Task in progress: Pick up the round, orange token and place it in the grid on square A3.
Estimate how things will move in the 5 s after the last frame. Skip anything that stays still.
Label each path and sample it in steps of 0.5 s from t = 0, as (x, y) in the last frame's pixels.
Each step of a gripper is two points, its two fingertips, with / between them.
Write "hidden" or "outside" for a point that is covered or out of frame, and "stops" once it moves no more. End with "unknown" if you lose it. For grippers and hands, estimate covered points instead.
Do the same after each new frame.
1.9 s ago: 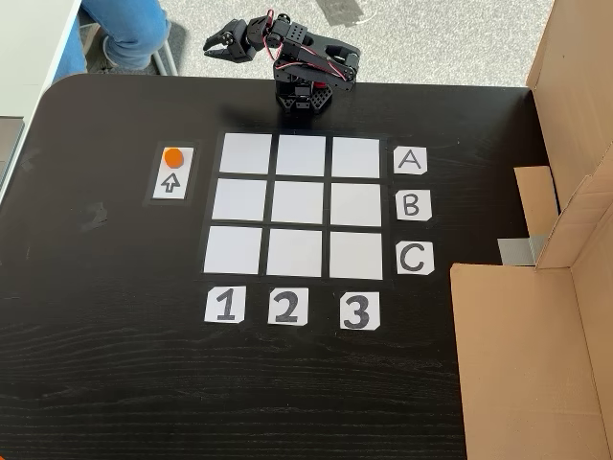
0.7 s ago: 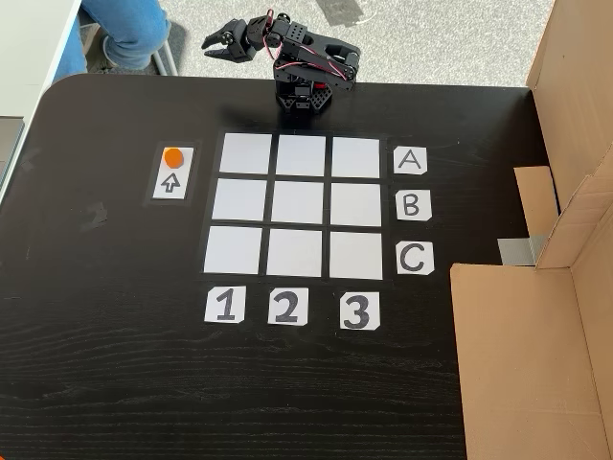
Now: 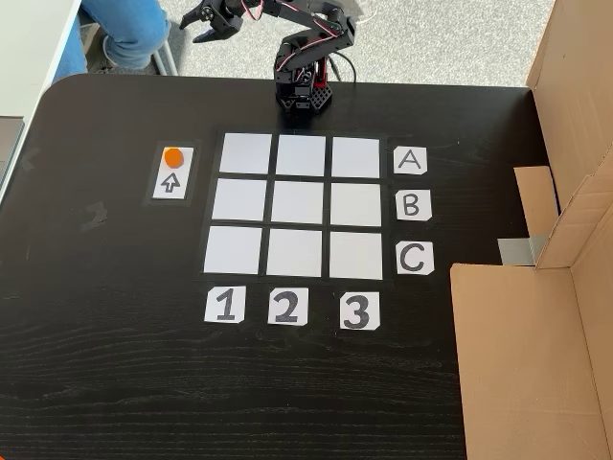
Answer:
round orange token: (173, 157) (173, 157) (173, 157) (173, 157) (173, 157) (173, 157) (173, 157) (178, 154) (168, 137) (194, 121) (252, 129)
gripper: (193, 41)/(184, 33) (182, 45)/(158, 34) (175, 68)/(147, 66) (171, 93)/(144, 97) (173, 117)/(146, 127) (179, 138)/(153, 153) (183, 146)/(157, 163) (184, 151)/(176, 157) (172, 134)/(164, 139) (194, 119)/(189, 125) (239, 128)/(240, 134)

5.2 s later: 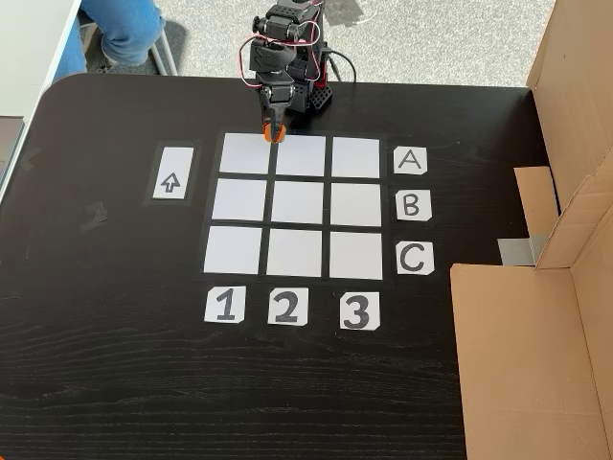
round orange token: (275, 132) (323, 131) (340, 135) (343, 141) (343, 146) stops
gripper: (267, 134)/(271, 140) (315, 137)/(324, 140) (333, 140)/(344, 141) (336, 147)/(346, 148) (336, 153)/(347, 154) (331, 152)/(357, 154) (313, 155)/(355, 168) (242, 137)/(255, 137) (153, 46)/(146, 31) (166, 24)/(166, 24) (202, 46)/(202, 46)

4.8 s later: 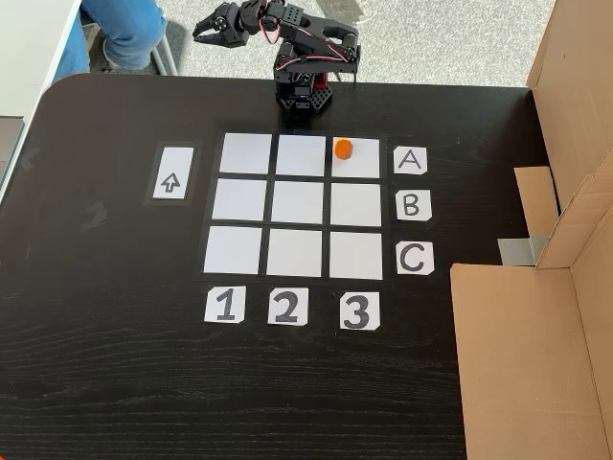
gripper: (192, 38)/(192, 38) (207, 55)/(207, 55) stops

